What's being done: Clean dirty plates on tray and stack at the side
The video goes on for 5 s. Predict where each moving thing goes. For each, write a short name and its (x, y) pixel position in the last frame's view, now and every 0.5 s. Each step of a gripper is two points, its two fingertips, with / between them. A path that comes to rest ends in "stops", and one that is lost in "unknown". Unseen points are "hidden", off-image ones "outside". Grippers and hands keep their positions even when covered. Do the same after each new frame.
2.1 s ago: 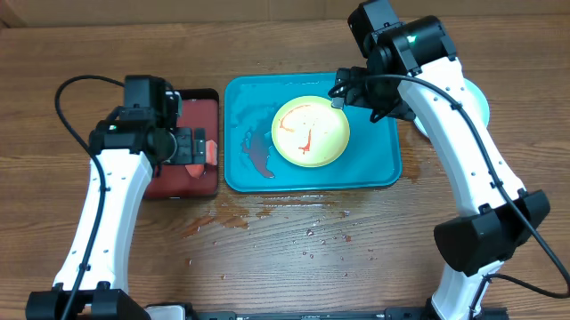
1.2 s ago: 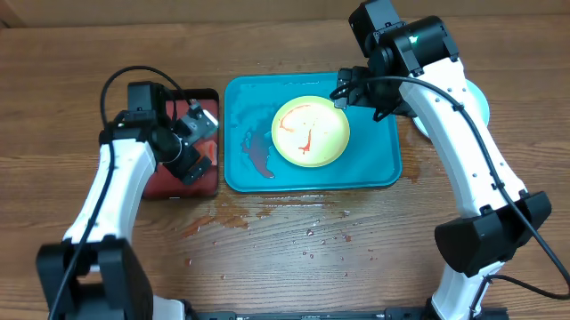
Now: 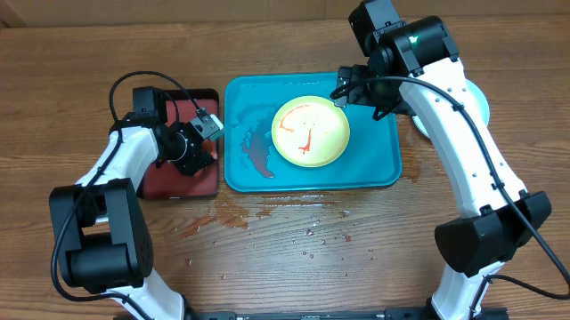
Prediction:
pink sponge: (204, 151) (204, 149) (178, 144) (166, 145) (168, 148) (170, 151) (164, 140) (174, 134) (211, 129) (257, 121) (276, 125)
yellow plate: (310, 132) (310, 132) (310, 132) (310, 132) (310, 132) (310, 132) (310, 132) (310, 132) (306, 132) (301, 133) (296, 124)
robot's left gripper: (199, 145)/(212, 161) (206, 152)/(206, 153) (182, 143)/(182, 143) (165, 136)/(165, 136) (172, 146)/(172, 146) (172, 148)/(172, 148) (161, 124)/(161, 124) (175, 130)/(175, 130) (224, 114)/(224, 114) (265, 109)/(265, 109) (278, 119)/(278, 119)
robot's right gripper: (347, 102)/(395, 107) (347, 102)/(395, 107) (347, 102)/(395, 107) (345, 103)/(393, 107) (344, 100)/(392, 105) (343, 97)/(391, 102) (351, 99)/(397, 105) (347, 126)/(377, 132) (341, 134)/(361, 138) (340, 140)/(340, 140) (331, 140)/(331, 140)

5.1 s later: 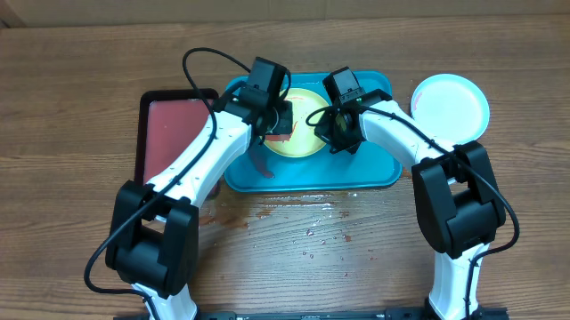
pink sponge: (278, 126) (287, 127) (286, 131) (283, 129) (286, 124) (290, 129) (294, 131) (294, 124) (290, 127) (292, 127) (297, 124)
robot's left gripper: (280, 117)/(280, 117) (287, 122)/(287, 122) (286, 122)/(286, 122) (269, 124)/(270, 124) (286, 120)/(286, 120) (296, 122)/(296, 122) (297, 128)/(297, 128) (301, 115)/(301, 115) (291, 123)/(291, 123) (303, 128)/(304, 128) (299, 116)/(299, 116)

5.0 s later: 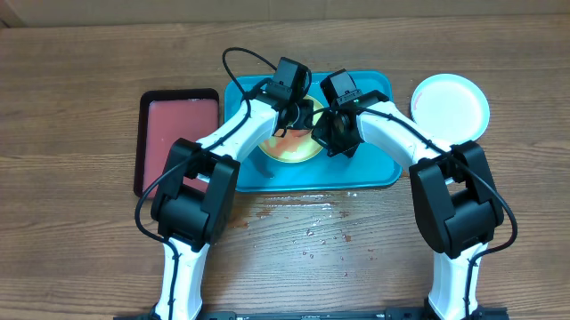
pink sponge: (297, 124) (283, 132) (286, 137) (288, 133) (274, 122) (284, 136) (294, 134) (284, 127) (255, 120) (212, 110) (178, 139)
robot's left gripper: (299, 116)/(299, 116) (278, 129)/(279, 129) (284, 134)/(285, 134) (293, 124)/(293, 124) (272, 118)/(272, 118) (278, 134)/(278, 134) (300, 131)/(300, 131) (274, 116)/(274, 116) (277, 120)/(277, 120) (221, 95)/(221, 95) (166, 128)/(166, 128)

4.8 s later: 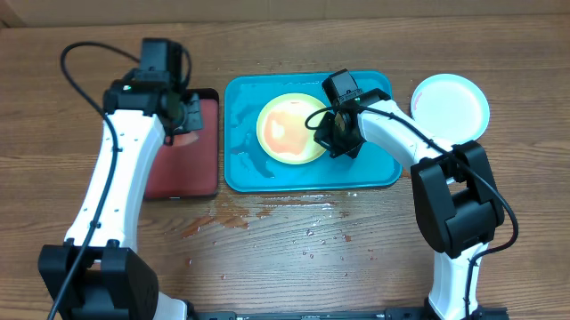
pink sponge: (183, 129) (169, 154) (175, 160) stops
yellow plate: (294, 129) (293, 130) (303, 124) (331, 91) (313, 64) (308, 67) (309, 67) (311, 73) (302, 90) (338, 88) (417, 86)
robot's left gripper: (180, 122)/(181, 122) (163, 148)/(169, 147) (147, 156)/(190, 148) (157, 124)/(204, 118) (163, 127)/(210, 123) (163, 127)/(210, 124) (163, 126)/(210, 124) (163, 127)/(210, 125) (163, 127)/(210, 125) (165, 131)/(211, 128) (173, 141)/(217, 139)
robot's right gripper: (329, 147)/(329, 147) (329, 145)/(329, 145) (341, 135)/(341, 135) (378, 99)/(378, 99) (355, 86)/(355, 86) (341, 89)/(341, 89) (344, 85)/(344, 85) (344, 88)/(345, 88) (335, 97)/(335, 97) (372, 105)/(372, 105) (466, 109)/(467, 109)

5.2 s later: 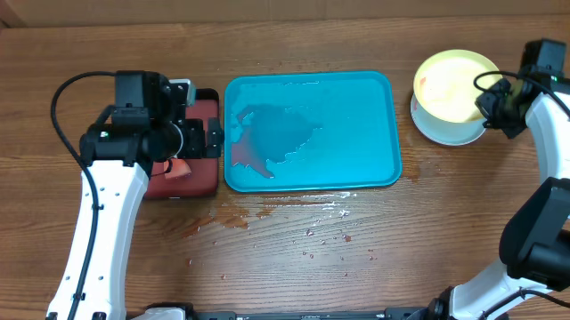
yellow plate: (457, 86) (454, 105) (451, 108) stops
robot's left gripper: (179, 137)/(223, 136) (187, 133)/(231, 134) (188, 139)/(232, 140) (175, 154)/(225, 161) (186, 231)/(233, 248) (183, 235)/(231, 251) (183, 235)/(231, 251) (177, 232)/(226, 246) (169, 195)/(219, 208) (179, 188)/(225, 207) (182, 187)/(227, 205)
robot's right gripper: (490, 114)/(490, 114) (484, 118)/(499, 135) (476, 103)/(496, 127) (429, 94)/(458, 112) (384, 193)/(420, 195) (384, 213)/(430, 216) stops

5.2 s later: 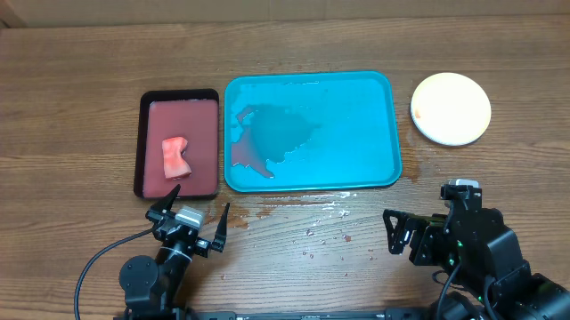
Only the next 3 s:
robot's right gripper: (384, 214)/(430, 216) (384, 214)/(430, 216) (388, 208)/(436, 212) (396, 195)/(444, 191) (386, 199)/(430, 193) stops

